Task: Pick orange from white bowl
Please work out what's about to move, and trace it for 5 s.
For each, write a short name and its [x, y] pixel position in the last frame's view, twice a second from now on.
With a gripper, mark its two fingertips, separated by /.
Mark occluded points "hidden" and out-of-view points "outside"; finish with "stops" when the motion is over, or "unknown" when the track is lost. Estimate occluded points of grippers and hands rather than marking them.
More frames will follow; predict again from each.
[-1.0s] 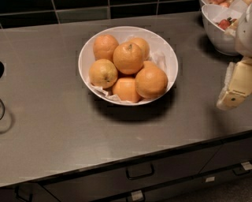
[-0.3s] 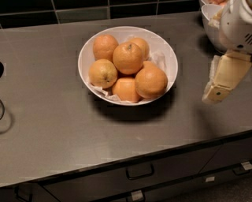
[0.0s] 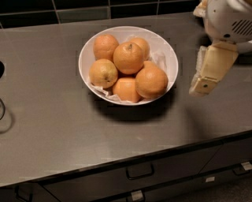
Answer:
white robot gripper with cream fingers: [193, 94]/[196, 14] [184, 89]/[191, 10] [174, 88]/[188, 15] [164, 88]/[187, 25] [153, 89]/[186, 35] [151, 89]/[185, 37] [147, 90]/[182, 41] [143, 92]/[178, 46] [140, 95]/[174, 50] [134, 102]/[167, 57] [131, 106]/[163, 61]

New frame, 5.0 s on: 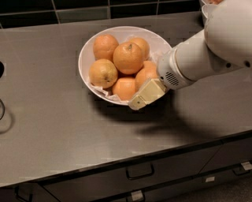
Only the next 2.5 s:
large orange: [152, 82] [152, 82] [151, 82] [151, 79] [154, 68] [156, 60]
white robot gripper with cream fingers: [131, 106]/[163, 61] [133, 100]/[158, 65] [136, 95]/[154, 69] [136, 93]/[155, 65] [140, 83]/[159, 52] [143, 75]/[162, 43]

